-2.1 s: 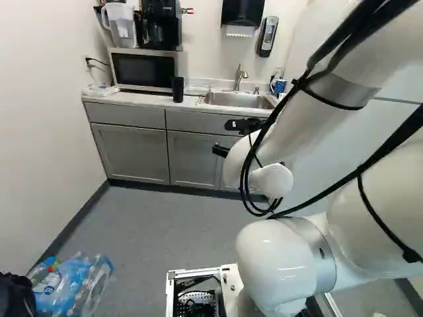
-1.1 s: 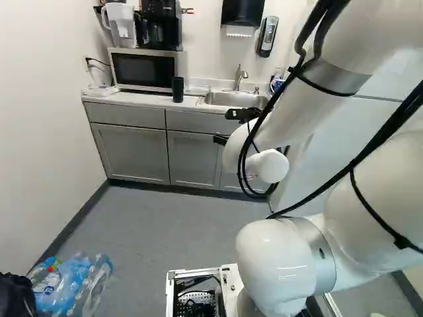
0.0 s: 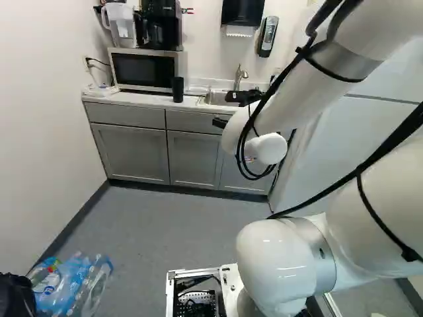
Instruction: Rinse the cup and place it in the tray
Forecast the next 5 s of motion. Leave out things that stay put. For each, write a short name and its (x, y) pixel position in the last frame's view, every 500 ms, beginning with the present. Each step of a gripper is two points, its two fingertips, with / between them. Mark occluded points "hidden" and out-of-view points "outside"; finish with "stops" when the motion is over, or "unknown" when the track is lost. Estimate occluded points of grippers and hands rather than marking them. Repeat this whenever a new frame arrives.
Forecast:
robot gripper: (214, 122)/(253, 125) (213, 114)/(253, 118) (213, 104)/(253, 108) (212, 95)/(253, 99) (210, 89)/(251, 92) (208, 84)/(250, 88) (207, 79)/(249, 83) (206, 73)/(249, 77) (206, 68)/(249, 72) stops

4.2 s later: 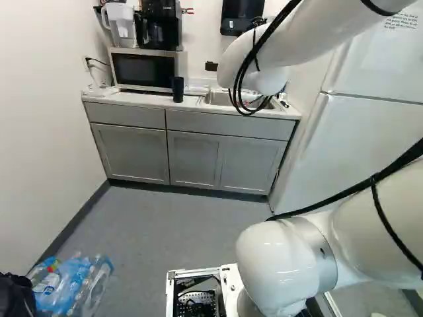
dark tumbler cup: (178, 90) (176, 90) (174, 91) (172, 92) (174, 94) (176, 96) (170, 99) (164, 102) (160, 104) stops

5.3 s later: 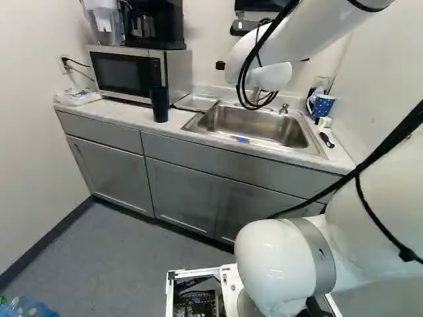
robot gripper: (217, 65)/(258, 69) (225, 65)/(263, 69) (229, 59)/(265, 63) (232, 59)/(266, 62) (233, 64)/(266, 68) (234, 69)/(266, 73) (234, 71)/(266, 74) (234, 69)/(266, 72) (234, 67)/(265, 70) (235, 64)/(266, 67) (236, 61)/(268, 64)

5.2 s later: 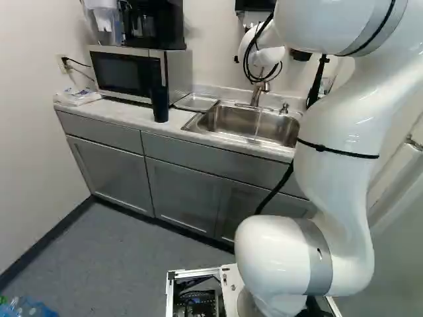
robot gripper: (236, 60)/(268, 63) (239, 64)/(273, 67) (243, 78)/(278, 82) (249, 95)/(284, 99) (254, 109)/(291, 112) (257, 115)/(293, 118) (250, 113)/(286, 115) (240, 110)/(274, 111) (228, 107)/(262, 107) (217, 106)/(249, 104) (206, 103)/(237, 100)

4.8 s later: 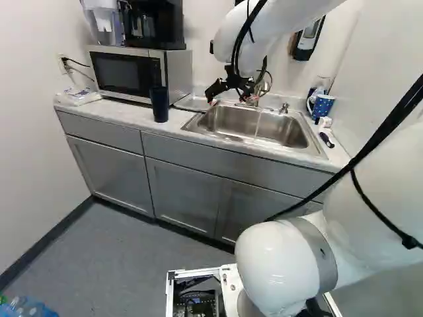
robot gripper: (210, 104)/(242, 102) (199, 101)/(231, 98) (186, 99)/(218, 97) (173, 102)/(206, 99) (161, 104)/(193, 101) (153, 105)/(184, 100) (149, 105)/(180, 101) (147, 103)/(178, 101) (145, 102)/(177, 101) stops

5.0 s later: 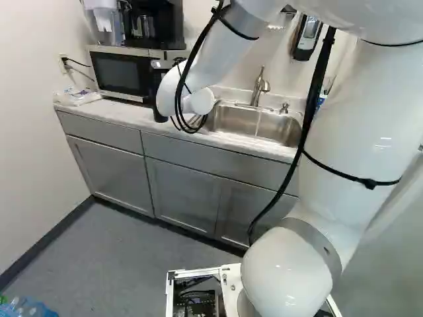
dark tumbler cup: (160, 104) (160, 104) (160, 104) (161, 102) (166, 98) (176, 91) (187, 86) (198, 85) (209, 85) (220, 87) (228, 89)
robot gripper: (143, 101)/(177, 102) (145, 102)/(177, 104) (149, 102)/(171, 103) (153, 101)/(171, 102) (156, 95)/(175, 96) (167, 87)/(186, 89) (179, 82)/(198, 83) (190, 81)/(209, 82) (201, 81)/(220, 83) (212, 83)/(231, 85) (220, 85)/(239, 87)

